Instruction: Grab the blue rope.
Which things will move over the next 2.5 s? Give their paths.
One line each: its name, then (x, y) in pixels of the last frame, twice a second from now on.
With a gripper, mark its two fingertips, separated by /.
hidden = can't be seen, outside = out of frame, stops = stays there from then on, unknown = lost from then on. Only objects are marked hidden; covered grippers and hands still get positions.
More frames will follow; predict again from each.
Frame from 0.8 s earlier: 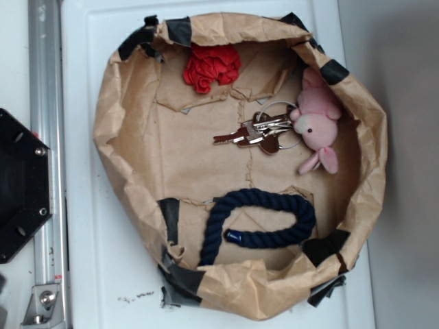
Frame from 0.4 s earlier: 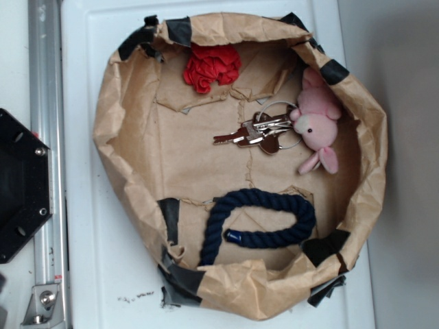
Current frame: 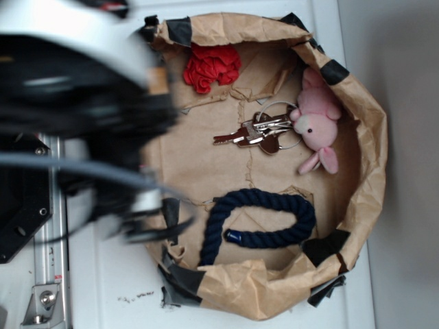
dark blue rope: (257, 222) (257, 222) (257, 222) (257, 222) hidden (244, 175)
black robot gripper: (134, 127)/(118, 182) (233, 125)/(214, 175) (247, 169)/(236, 209) (255, 207)/(250, 235) (240, 212)/(235, 236) (237, 151)/(226, 175)

